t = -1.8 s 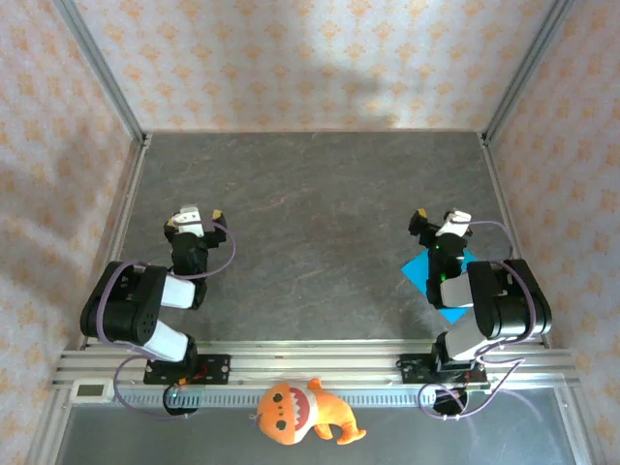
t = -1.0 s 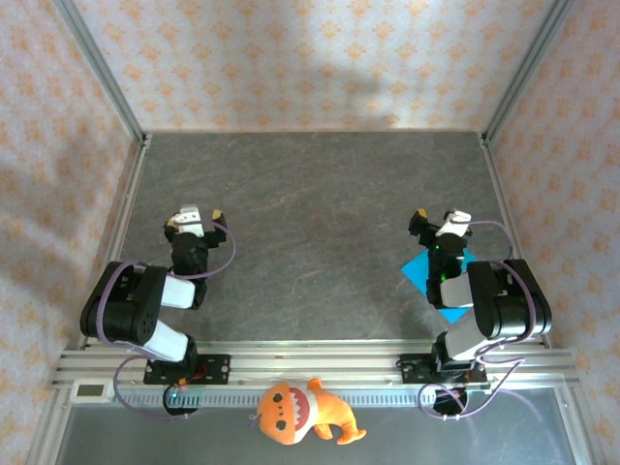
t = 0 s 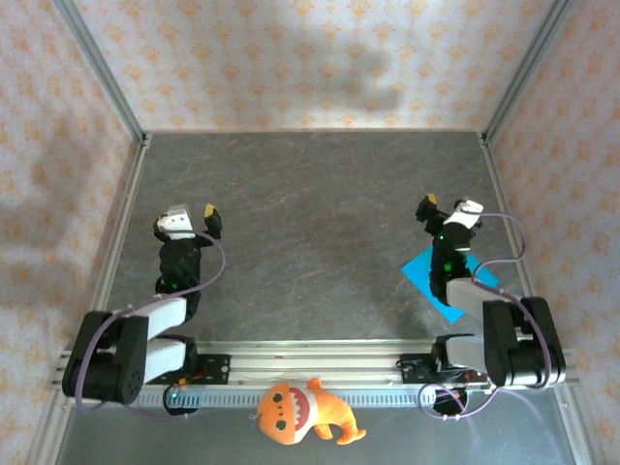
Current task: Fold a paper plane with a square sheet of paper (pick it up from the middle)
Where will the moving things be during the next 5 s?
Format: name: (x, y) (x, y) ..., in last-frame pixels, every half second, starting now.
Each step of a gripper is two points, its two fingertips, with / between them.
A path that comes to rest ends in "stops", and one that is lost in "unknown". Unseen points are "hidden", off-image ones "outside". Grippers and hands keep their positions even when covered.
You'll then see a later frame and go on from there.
blue square paper sheet: (450, 276) (450, 276) (450, 276) (436, 264) (395, 254) (371, 253) (364, 253) (343, 257) (322, 260) stops
robot's left gripper: (171, 213)/(207, 206) (166, 204)/(198, 189) (180, 219)/(210, 205) (189, 222)/(218, 209) (197, 224)/(225, 210) (218, 223)/(243, 213) (237, 228)/(259, 218) (249, 236)/(271, 227) (280, 239)/(307, 236) (307, 252)/(339, 255) (302, 251)/(335, 254)
robot's right gripper: (434, 198)/(466, 212) (437, 205)/(463, 227) (426, 227)/(446, 251) (417, 231)/(436, 254) (348, 229)/(369, 241) (365, 220)/(386, 234) (349, 229)/(370, 240) (319, 231)/(337, 244) (333, 220)/(351, 235) (371, 229)/(392, 248) (373, 235)/(395, 254)

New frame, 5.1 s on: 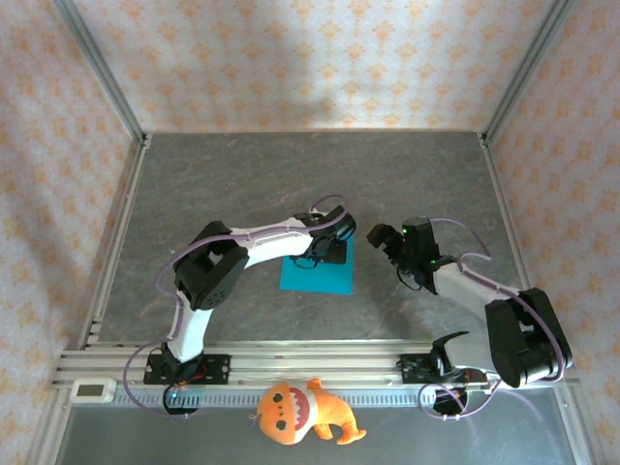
blue square paper sheet: (318, 261) (318, 261) (318, 261) (318, 261) (318, 261) (317, 261) (320, 257) (337, 246) (332, 258) (328, 263) (321, 264)
robot's left gripper: (302, 252)/(334, 254) (301, 254)/(333, 257) (301, 255)/(332, 256) (301, 255)/(332, 256) (302, 255)/(331, 256) (302, 255)/(330, 256) (309, 254)/(324, 254) (333, 236)/(345, 234) (324, 253)/(333, 249) (316, 262)/(325, 257) (301, 260)/(320, 255)
robot's right gripper: (373, 236)/(395, 255) (373, 238)/(395, 257) (373, 239)/(396, 258) (374, 239)/(396, 258) (374, 238)/(396, 257) (374, 238)/(396, 257) (375, 236)/(397, 256) (381, 236)/(402, 256) (367, 226)/(383, 242) (359, 234)/(371, 248) (348, 243)/(360, 254)

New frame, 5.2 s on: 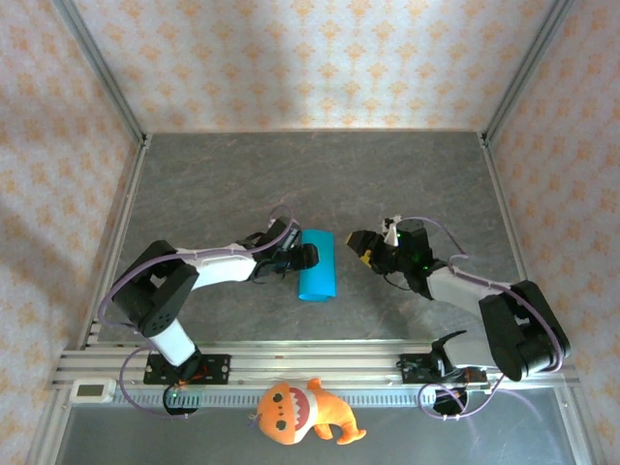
robot's left gripper: (293, 260)/(314, 257) (288, 256)/(306, 256) (288, 256)/(306, 259) (288, 255)/(306, 261) (288, 255)/(306, 261) (286, 253)/(308, 258) (293, 253)/(313, 247) (306, 258)/(323, 252) stops
robot's right gripper: (346, 243)/(358, 254) (341, 245)/(350, 254) (340, 246)/(349, 255) (337, 254)/(342, 259) (320, 258)/(320, 259) (322, 261)/(322, 261) (333, 257)/(333, 257) (333, 257)/(333, 257) (332, 257)/(333, 257) (345, 245)/(348, 247) (350, 253)/(353, 255)

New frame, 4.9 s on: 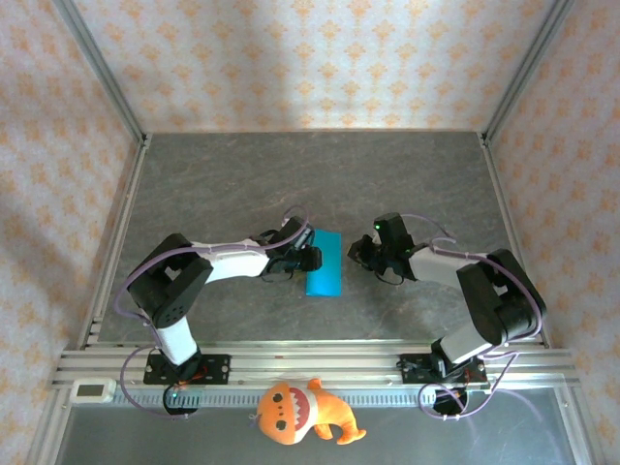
blue square paper sheet: (324, 263) (324, 263) (324, 263) (324, 263) (324, 264) (324, 264) (324, 264) (324, 264) (324, 264) (331, 259) (335, 257)
robot's left gripper: (304, 260)/(316, 260) (304, 260)/(317, 260) (304, 260)/(318, 260) (303, 260)/(317, 261) (303, 259)/(317, 261) (303, 259)/(317, 261) (303, 259)/(317, 261) (303, 259)/(317, 261) (303, 259)/(317, 262) (301, 256)/(318, 258) (332, 239)/(332, 239)
robot's right gripper: (349, 254)/(352, 256) (352, 250)/(354, 252) (353, 252)/(356, 254) (353, 254)/(356, 256) (353, 255)/(356, 257) (352, 254)/(355, 256) (348, 253)/(348, 254) (333, 256)/(333, 256) (332, 262)/(332, 262) (337, 260)/(337, 260) (346, 255)/(347, 256)

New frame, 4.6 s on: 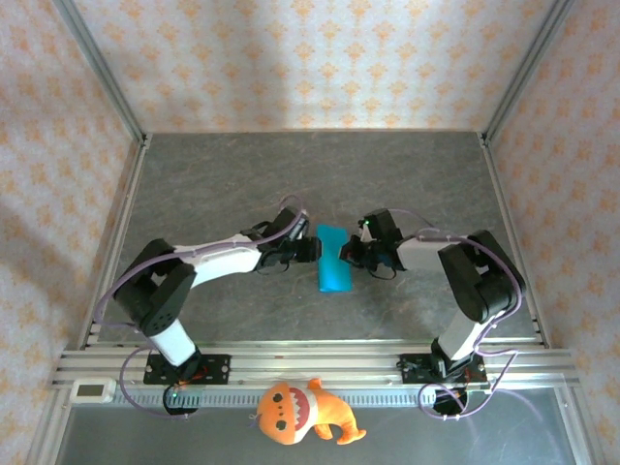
robot's left gripper: (300, 250)/(317, 250) (335, 246)/(335, 246) (341, 249)/(341, 249) (331, 259)/(331, 259) (329, 257)/(329, 257) (326, 251)/(326, 251) (321, 245)/(321, 245) (327, 241)/(328, 241) (324, 238)/(324, 238) (321, 224)/(321, 224) (332, 233)/(332, 232)

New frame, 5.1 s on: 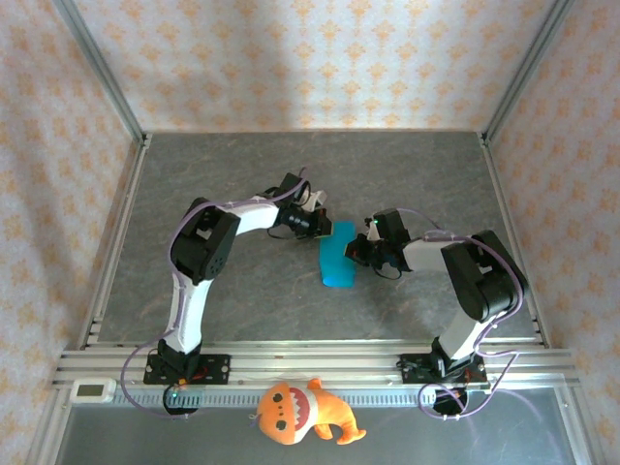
robot's left gripper: (332, 233)/(332, 233) (328, 230)/(328, 230) (320, 219)/(320, 219) (316, 212)/(316, 212) (333, 251)/(333, 251) (327, 262)/(327, 262) (317, 265)/(318, 265) (328, 270)/(328, 270) (317, 280)/(317, 280) (327, 270)/(327, 270) (322, 281)/(322, 281)

